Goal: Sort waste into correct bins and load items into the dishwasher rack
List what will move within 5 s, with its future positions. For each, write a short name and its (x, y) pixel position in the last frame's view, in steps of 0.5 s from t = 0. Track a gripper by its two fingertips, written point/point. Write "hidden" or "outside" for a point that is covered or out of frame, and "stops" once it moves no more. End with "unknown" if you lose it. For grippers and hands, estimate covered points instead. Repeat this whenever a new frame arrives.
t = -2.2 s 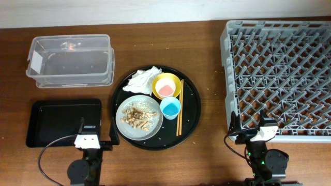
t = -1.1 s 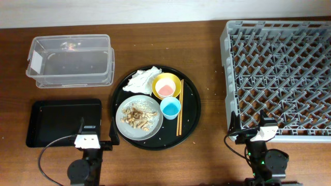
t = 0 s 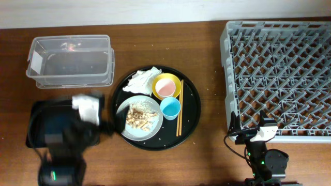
large white napkin: (142, 81) (142, 81) (142, 81) (141, 75) (120, 67) (89, 67) stops
small white tissue: hidden hidden hidden hidden (138, 76) (138, 76) hidden hidden hidden hidden (98, 59)
robot's left gripper: (100, 97)/(127, 105) (113, 76)/(137, 77) (130, 76)/(147, 76) (140, 83)/(140, 83) (106, 44)/(106, 44) (73, 62)/(97, 54) (134, 68)/(150, 66) (140, 69)/(140, 69) (63, 56)/(82, 43) (114, 83)/(137, 72) (141, 89)/(148, 73)

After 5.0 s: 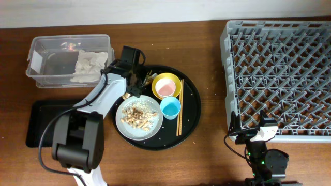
gold wrapper: (138, 86) (139, 83) hidden hidden hidden (88, 63) (93, 59) (93, 59) hidden hidden hidden
robot's left gripper: (141, 89)/(148, 73) (139, 88)/(141, 84) (139, 66)/(157, 72) (132, 74)/(146, 85) (138, 78)/(138, 78) (64, 51)/(81, 42) (94, 83)/(113, 69) (111, 85)/(134, 77) (82, 80)/(110, 73) stops

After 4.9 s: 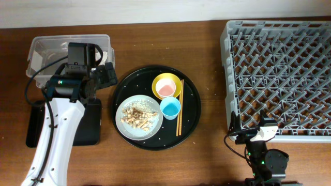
robot's right gripper: (233, 112)/(259, 111) (233, 112)/(259, 111) (233, 112)/(259, 111) (233, 112)/(259, 111) (201, 165)/(208, 134) (209, 138)/(216, 122) (206, 110)/(225, 109) (157, 114)/(179, 102) (157, 116)/(166, 111) (178, 88)/(178, 88) (295, 64)/(295, 64)

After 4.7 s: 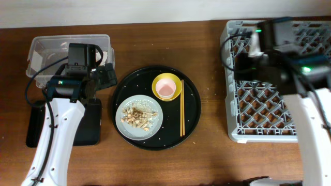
blue cup: hidden hidden hidden (283, 67) (285, 82) (287, 85) stops
pink cup: (165, 88) (165, 88) (165, 88) (165, 88) (165, 88) (165, 88) (165, 88) (170, 82) (268, 65) (314, 58) (312, 64)
robot's right gripper: (240, 68)/(241, 68) (291, 60)/(291, 60) (283, 58)/(283, 58) (284, 68)/(285, 70) (313, 57)/(318, 66) (163, 83)/(176, 79) (153, 92)/(163, 88) (158, 94)/(160, 93) (283, 35)/(283, 35) (317, 55)/(317, 55) (312, 70)/(312, 70)

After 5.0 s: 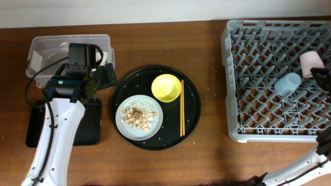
pink cup: (312, 64) (311, 84) (311, 84) (311, 84) (311, 84) (311, 84) hidden hidden (311, 84) stops
yellow bowl: (167, 88) (167, 88) (167, 88) (167, 88) (211, 62) (251, 40) (254, 46) (258, 58) (261, 65) stops
robot's left gripper: (81, 81)/(109, 73) (81, 81)/(109, 73) (81, 81)/(109, 74) (81, 81)/(109, 73) (81, 81)/(109, 73) (81, 81)/(109, 73) (81, 81)/(109, 73) (81, 81)/(109, 73) (81, 81)/(109, 73) (89, 81)/(116, 74) (149, 100)/(175, 102)
robot's right gripper: (312, 70)/(312, 70) outside (160, 84)/(178, 79) (150, 89)/(159, 88) (216, 24)/(217, 24) (238, 30)/(238, 30) (251, 48)/(251, 49) (273, 46)/(288, 53) (258, 61)/(286, 70) stops

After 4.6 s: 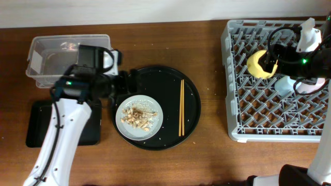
grey plate: (139, 117) (139, 117) (139, 117) (139, 117) (136, 117) (106, 114) (74, 110) (69, 105) (61, 106) (65, 110) (96, 109)
food scraps: (138, 117) (138, 117) (138, 117) (138, 117) (134, 117) (105, 118) (74, 120) (69, 121) (66, 130) stops
robot's left gripper: (115, 83)/(139, 78) (149, 104)/(176, 107) (149, 113)/(166, 113) (158, 116)/(171, 117) (160, 117)/(160, 117) (132, 101)/(132, 101) (88, 92)/(88, 92) (74, 85)/(74, 85) (58, 88)/(58, 88) (57, 96)/(57, 96) (96, 96)/(96, 96)

